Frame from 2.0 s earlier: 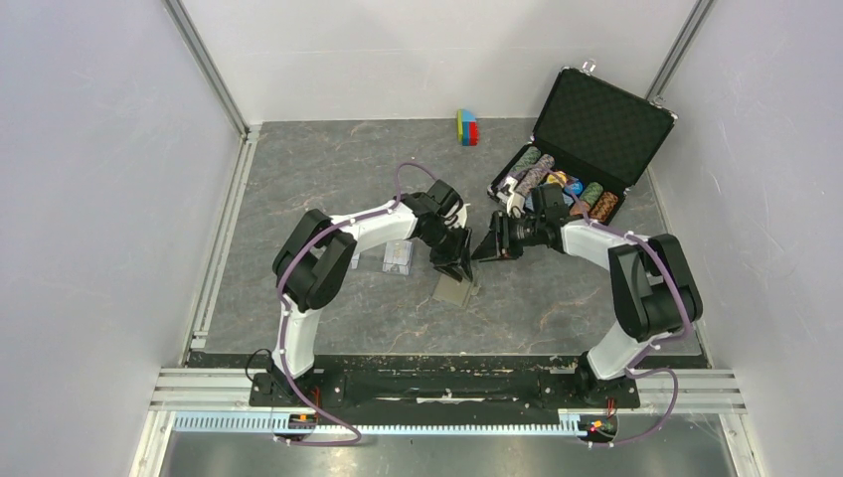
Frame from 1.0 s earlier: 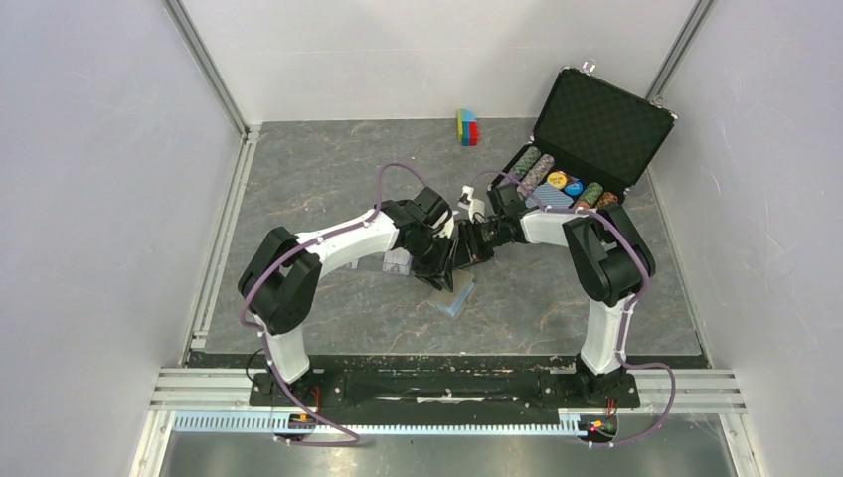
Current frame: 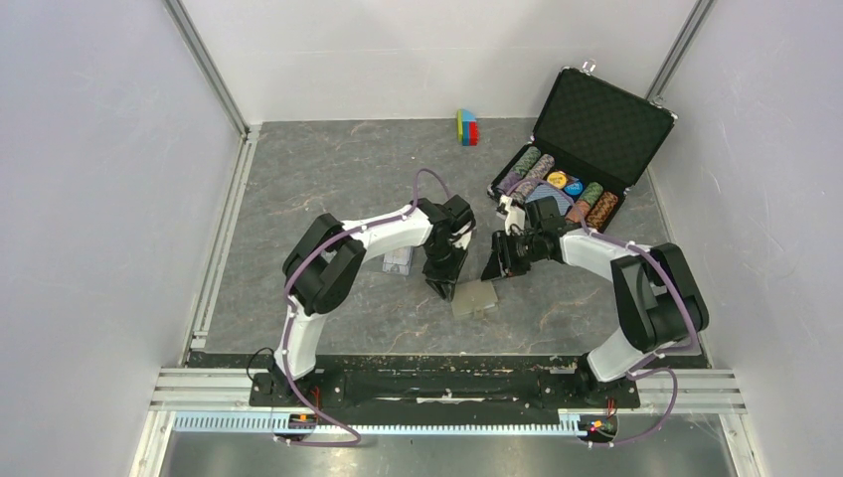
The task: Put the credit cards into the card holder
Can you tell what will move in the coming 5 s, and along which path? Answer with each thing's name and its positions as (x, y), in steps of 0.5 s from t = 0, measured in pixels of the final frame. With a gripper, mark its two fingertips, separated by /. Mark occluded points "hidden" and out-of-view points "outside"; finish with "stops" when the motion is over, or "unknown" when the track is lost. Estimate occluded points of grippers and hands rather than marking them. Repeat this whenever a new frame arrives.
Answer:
robot's left gripper: (446, 296)/(451, 298) (445, 278)/(456, 282) (461, 280)/(470, 282) (467, 297)/(475, 300) (467, 303)/(474, 306) (470, 310)/(471, 311) (469, 308)/(472, 309) (471, 307)/(471, 307) (469, 301)/(469, 301) stops
robot's right gripper: (482, 278)/(488, 277) (487, 273)/(494, 271) (482, 276)/(485, 275) (482, 293)/(483, 293) stops

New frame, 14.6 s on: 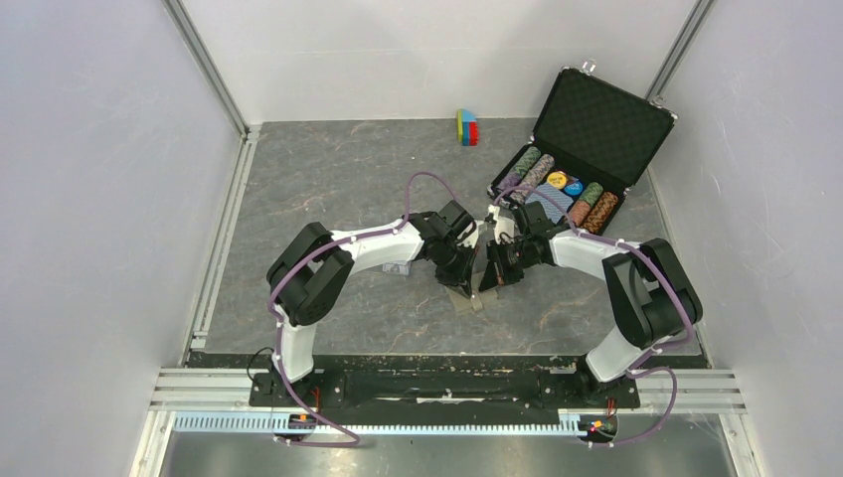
robot's left gripper: (470, 295)/(470, 295) (469, 294)/(469, 294) (467, 278)/(480, 281) (459, 278)/(474, 281) (460, 288)/(460, 288) (449, 291)/(460, 293) (465, 288)/(475, 289) (472, 293)/(472, 293) (473, 292)/(473, 292) (473, 289)/(473, 289) (466, 290)/(466, 290)
robot's right gripper: (481, 289)/(481, 289) (481, 289)/(481, 289) (481, 287)/(481, 287) (485, 286)/(485, 286) (492, 289)/(492, 289) (484, 287)/(484, 287) (483, 284)/(483, 284) (483, 283)/(483, 283) (480, 271)/(480, 271) (474, 284)/(474, 284) (474, 284)/(474, 284)

